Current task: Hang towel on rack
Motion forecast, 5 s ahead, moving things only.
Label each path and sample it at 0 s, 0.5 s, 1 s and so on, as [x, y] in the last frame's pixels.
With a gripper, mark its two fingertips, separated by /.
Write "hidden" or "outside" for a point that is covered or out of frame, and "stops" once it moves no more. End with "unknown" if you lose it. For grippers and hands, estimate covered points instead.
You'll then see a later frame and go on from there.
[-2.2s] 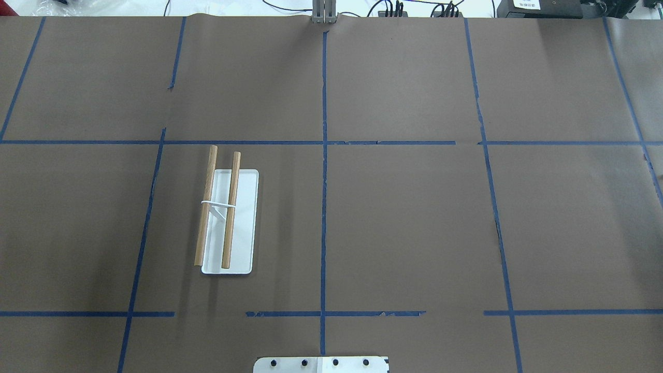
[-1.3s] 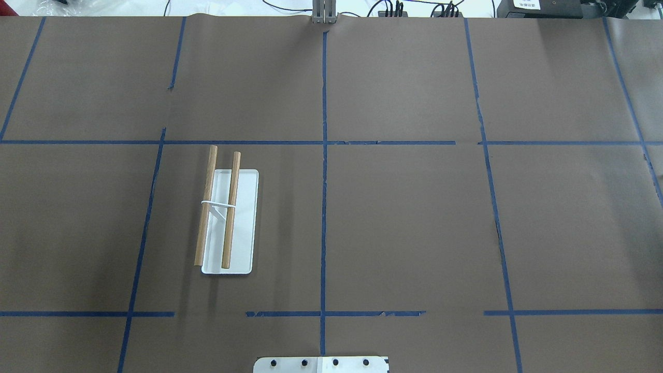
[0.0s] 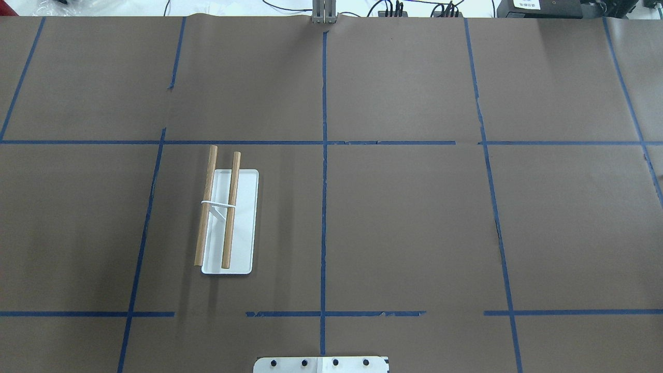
purple towel: hidden hidden hidden hidden hidden hidden hidden [641, 6] [577, 3] [487, 21] [389, 51]
robot's left gripper: outside outside outside outside outside outside outside outside outside outside/[27, 56] [54, 49]/[79, 31]
robot's right gripper: outside outside outside outside outside outside outside outside outside outside [406, 44]/[408, 46]

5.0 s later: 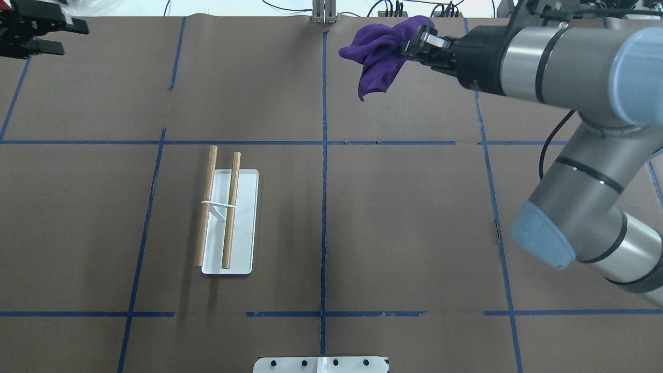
purple towel: [382, 53] [345, 75] [329, 86] [323, 87] [319, 88] [321, 87] [323, 88] [324, 94] [319, 111] [315, 127] [289, 126]
robot's left gripper: [61, 49]/[85, 30] [165, 65]/[184, 28] [234, 88]/[255, 46] [268, 102]/[291, 59] [278, 105]/[300, 66] [285, 105]/[306, 70] [295, 97]/[306, 80] [300, 89]/[300, 88] [300, 89]/[301, 88] [299, 89]/[299, 87] [290, 88]/[291, 87]
robot's right gripper: [401, 48]/[403, 50] [358, 77]/[361, 79] [343, 86]/[346, 87] [336, 89]/[339, 90] [335, 89]/[338, 90] [335, 88]/[338, 89] [336, 88]/[339, 89] [337, 88]/[340, 90] [330, 84]/[351, 93] [333, 83]/[371, 100] [417, 64]/[452, 81]

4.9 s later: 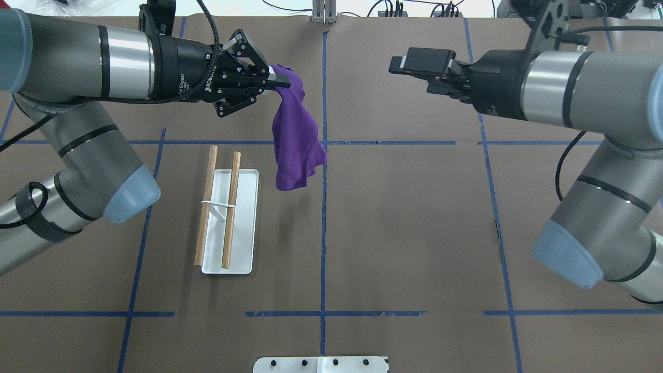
purple towel: [296, 133] [278, 142] [266, 167] [248, 185] [221, 194] [204, 195] [208, 197] [228, 203] stops
robot's left gripper: [289, 85]/[290, 84] [304, 104]/[305, 103] [274, 128]/[275, 128] [230, 172]/[231, 172] [169, 182]/[170, 182] [134, 177]/[135, 177] [131, 179]/[136, 179] [105, 179]/[147, 177] [49, 150]/[99, 157] outside/[14, 132] outside
robot's right gripper: [393, 68]/[428, 86] [487, 74]/[525, 81] [541, 95]/[584, 91] [599, 111]/[646, 99] [615, 118]/[662, 104] [614, 122]/[661, 108] [614, 125]/[660, 112] [637, 141]/outside outside outside outside

